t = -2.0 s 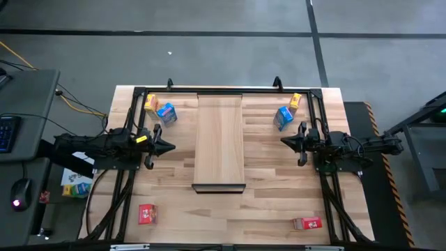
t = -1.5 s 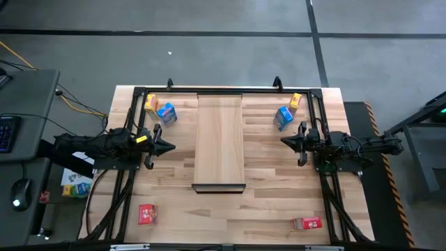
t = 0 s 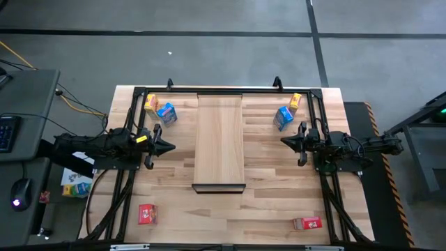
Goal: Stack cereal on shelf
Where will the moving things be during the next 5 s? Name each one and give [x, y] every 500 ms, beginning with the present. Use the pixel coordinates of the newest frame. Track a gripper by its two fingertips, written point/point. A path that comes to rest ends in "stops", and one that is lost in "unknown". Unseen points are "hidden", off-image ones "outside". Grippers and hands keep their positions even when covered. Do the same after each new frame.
robot's right gripper: [281, 139]/[281, 139] [281, 139]/[281, 139] [281, 139]/[281, 139] [281, 139]/[281, 139] [281, 139]/[281, 139] [281, 139]/[281, 139] [281, 139]/[281, 139] [282, 136]/[282, 136] [291, 113]/[292, 112] [282, 116]/[295, 111] [278, 119]/[292, 114]

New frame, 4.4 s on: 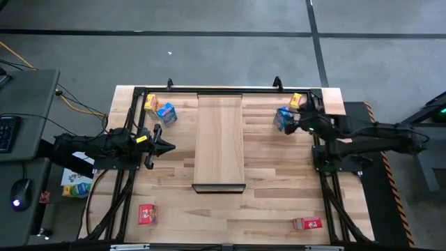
blue cereal box: [283, 119] [283, 119] hidden hidden hidden [274, 116] [261, 109] [249, 110] [244, 110] [238, 103] [236, 103]
robot's right gripper: [284, 115]/[296, 111] [280, 117]/[293, 112] [278, 122]/[290, 117] [281, 121]/[288, 118] [279, 125]/[285, 122] [276, 118]/[280, 114] [263, 112]/[267, 107] [252, 114]/[256, 108] [246, 115]/[250, 109] [240, 104]/[244, 98] [238, 107]/[242, 101]

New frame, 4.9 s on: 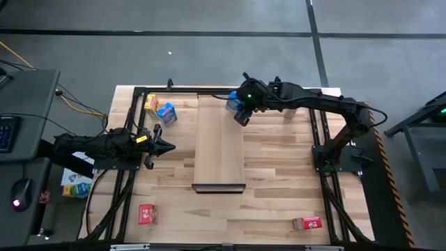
robot's right gripper: [238, 107]/[242, 101] [237, 108]/[241, 103] [235, 107]/[241, 100] [235, 107]/[241, 99] [235, 106]/[241, 98] [236, 109]/[241, 100] [241, 106]/[246, 97] [255, 115]/[259, 107] [249, 108]/[249, 108] [245, 110]/[245, 109] [242, 114]/[242, 114]

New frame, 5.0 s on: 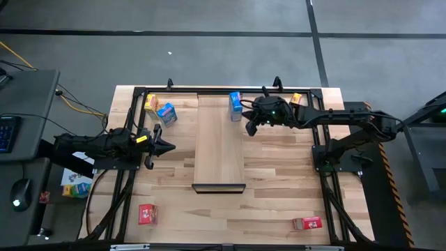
robot's left gripper: [175, 148]/[175, 148] [175, 148]/[175, 148] [175, 148]/[175, 148] [175, 148]/[175, 148] [175, 148]/[175, 148] [175, 148]/[175, 148] [175, 148]/[175, 148] [175, 148]/[175, 148] [175, 145]/[175, 145] [174, 134]/[174, 134] [167, 109]/[174, 117]
robot's right gripper: [242, 114]/[242, 114] [240, 117]/[240, 117] [235, 123]/[235, 123] [235, 116]/[235, 116] [236, 111]/[236, 111] [236, 110]/[236, 110] [244, 120]/[244, 120] [263, 124]/[263, 124] [264, 117]/[264, 117] stops

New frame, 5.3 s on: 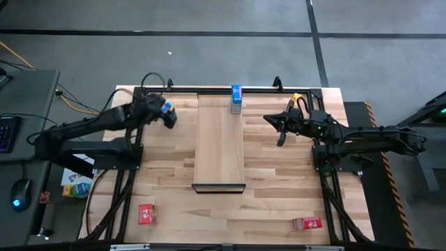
blue cereal box: [167, 115] [167, 115] [167, 115] [167, 115] [168, 115] [168, 115] [174, 110] [184, 103] [200, 106] [211, 108] [214, 108]
robot's left gripper: [164, 102]/[174, 109] [161, 104]/[172, 110] [162, 110]/[172, 117] [162, 111]/[171, 119] [163, 114]/[171, 120] [166, 116]/[170, 119] [173, 111]/[176, 113] [180, 103]/[183, 106] [194, 103]/[197, 107] [208, 105]/[210, 109] [208, 104]/[210, 108]

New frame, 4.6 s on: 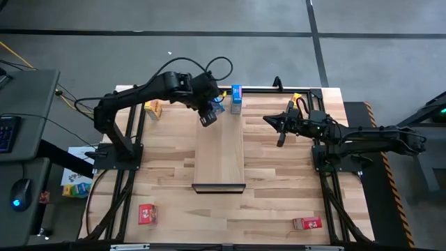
robot's left gripper: [209, 104]/[211, 108] [209, 105]/[211, 109] [209, 106]/[211, 110] [210, 107]/[213, 112] [210, 107]/[212, 112] [211, 105]/[214, 112] [209, 102]/[213, 112] [202, 94]/[206, 104] [195, 104]/[195, 105] [206, 105]/[206, 105] [209, 116]/[209, 116]

